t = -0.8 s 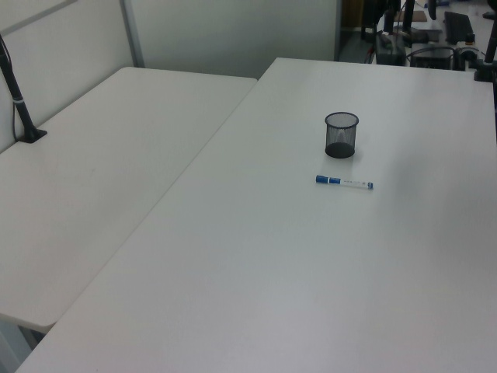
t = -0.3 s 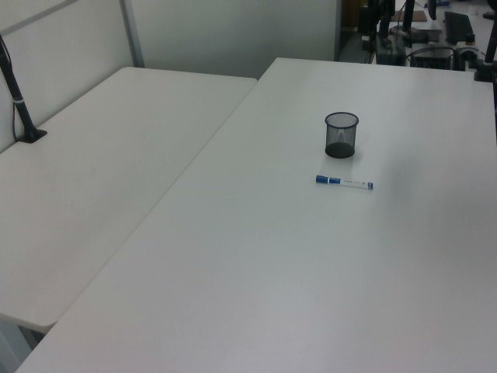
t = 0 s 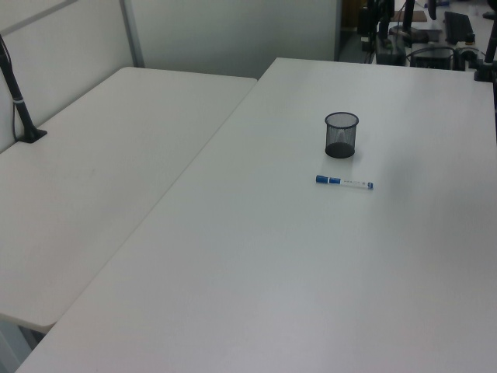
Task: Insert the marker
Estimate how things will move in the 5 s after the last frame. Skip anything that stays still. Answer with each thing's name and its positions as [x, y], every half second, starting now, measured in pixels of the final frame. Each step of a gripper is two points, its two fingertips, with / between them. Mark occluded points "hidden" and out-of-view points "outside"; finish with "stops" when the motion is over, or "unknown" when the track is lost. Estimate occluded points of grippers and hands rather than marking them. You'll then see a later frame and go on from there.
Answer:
blue and white marker: [344, 183] [344, 183] [344, 183] [344, 183] [344, 183] [344, 183] [344, 182] [343, 178] [338, 141] [337, 94] [336, 90]
gripper: [382, 39]/[367, 51] [378, 44]/[363, 57] [364, 55]/[349, 68] [352, 91]/[341, 106] [337, 129]/[330, 147] [335, 162]/[333, 175] [333, 175]/[331, 186] [332, 179]/[331, 183] [320, 143]/[319, 147] [327, 78]/[325, 81] [330, 79]/[327, 81]

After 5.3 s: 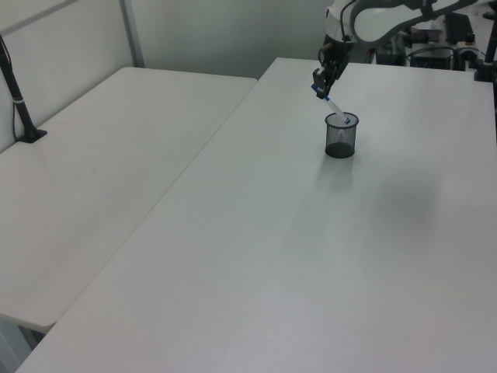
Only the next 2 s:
blue and white marker: [331, 104] [329, 113] [339, 126] stops
gripper: [324, 95]/[321, 97] [322, 103]/[318, 105] [335, 100]/[323, 108] [366, 73]/[349, 86] [368, 67]/[354, 80]

